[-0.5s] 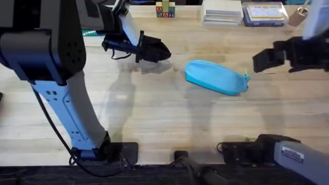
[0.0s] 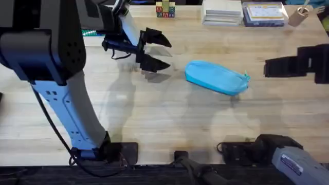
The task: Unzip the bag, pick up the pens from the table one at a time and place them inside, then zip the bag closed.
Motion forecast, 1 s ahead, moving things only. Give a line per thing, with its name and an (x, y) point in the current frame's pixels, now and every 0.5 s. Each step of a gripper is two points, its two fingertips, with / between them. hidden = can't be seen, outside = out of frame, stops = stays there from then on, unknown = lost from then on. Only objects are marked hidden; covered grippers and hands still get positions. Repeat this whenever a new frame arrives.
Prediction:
robot's left gripper: (169, 47)/(168, 63) (168, 46)/(167, 64) (159, 37)/(161, 58)
robot's right gripper: (264, 70)/(298, 69) (269, 76)/(306, 74) (263, 86)/(296, 82)

